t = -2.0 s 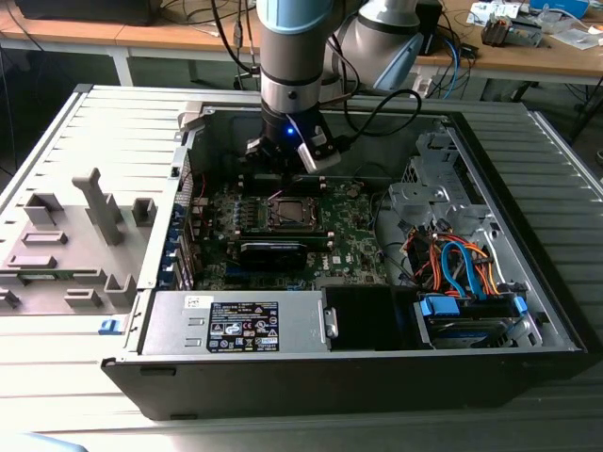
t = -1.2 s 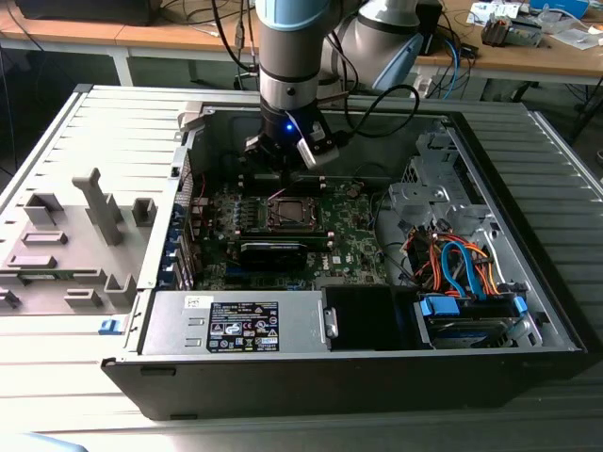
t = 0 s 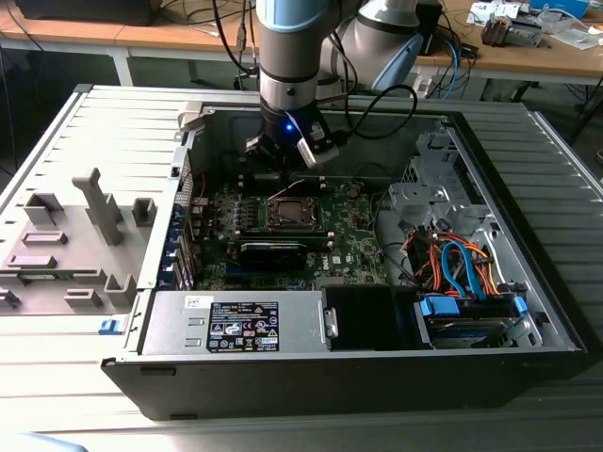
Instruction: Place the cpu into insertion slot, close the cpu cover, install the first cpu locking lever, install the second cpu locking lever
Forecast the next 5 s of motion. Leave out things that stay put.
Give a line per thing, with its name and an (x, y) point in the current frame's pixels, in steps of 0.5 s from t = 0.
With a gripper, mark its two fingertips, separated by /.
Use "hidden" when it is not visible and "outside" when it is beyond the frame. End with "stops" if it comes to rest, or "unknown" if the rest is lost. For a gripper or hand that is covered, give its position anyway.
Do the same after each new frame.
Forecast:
gripper: (285, 185)/(284, 185) (284, 185)/(284, 185) (284, 186)/(284, 186) (287, 188)/(286, 188) (290, 189)/(289, 189) (291, 192)/(291, 192) (292, 194)/(292, 194) (293, 196)/(292, 196) (294, 197)/(294, 197) (299, 197)/(299, 197) (305, 196)/(304, 196)

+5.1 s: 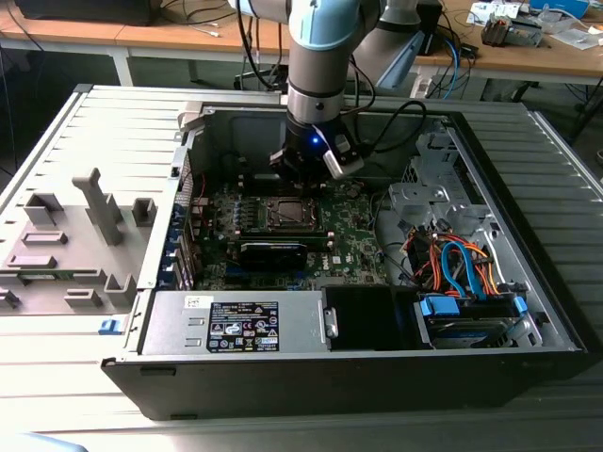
gripper: (305, 196)/(305, 196) (305, 193)/(305, 193) (305, 191)/(305, 191) (306, 200)/(306, 200) (307, 208)/(307, 208) (307, 212)/(307, 212) (308, 208)/(307, 209) (309, 201)/(308, 201) stops

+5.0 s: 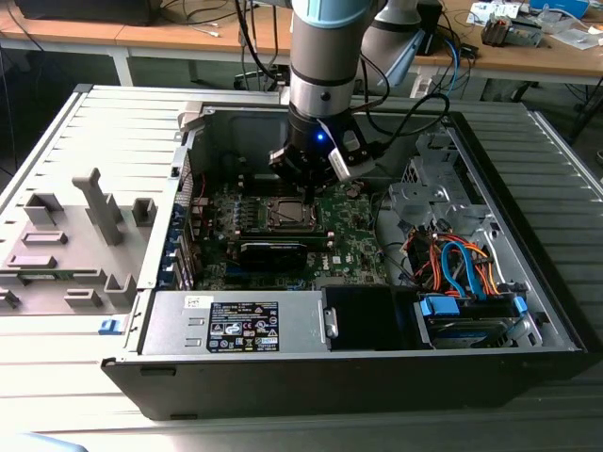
gripper: (309, 202)/(308, 202) (309, 204)/(309, 204) (309, 209)/(309, 209) (309, 215)/(309, 215) (308, 218)/(308, 218) (306, 221)/(306, 221) (300, 223)/(299, 223) (293, 225)/(292, 225) (287, 227)/(287, 227) (280, 225)/(280, 225) (273, 227)/(273, 227)

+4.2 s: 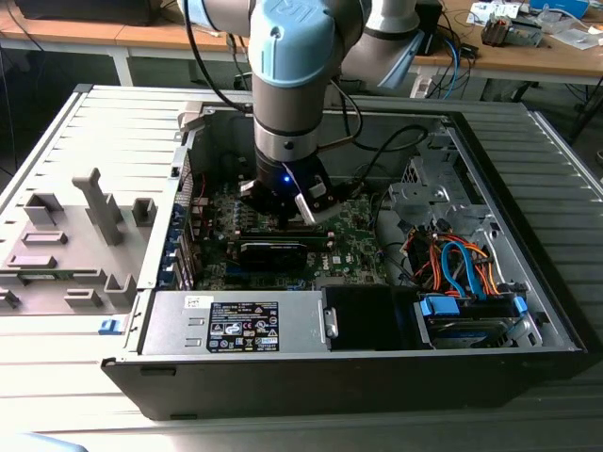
gripper: (284, 226)/(284, 226) (277, 225)/(277, 225) (271, 229)/(271, 229) (267, 227)/(267, 227) stops

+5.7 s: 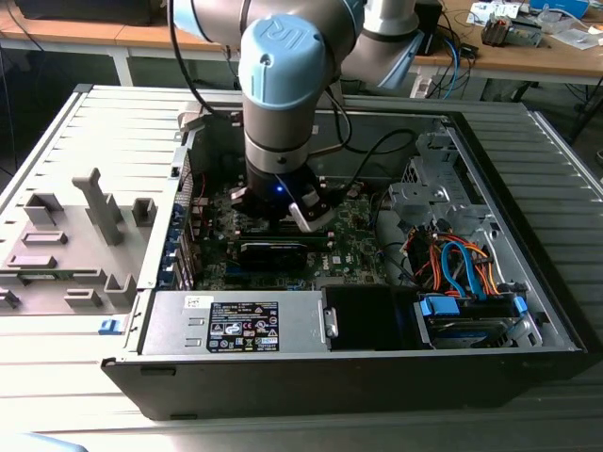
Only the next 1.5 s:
gripper: (275, 226)/(275, 226) (282, 220)/(281, 220) (288, 212)/(288, 212) (290, 213)/(289, 213)

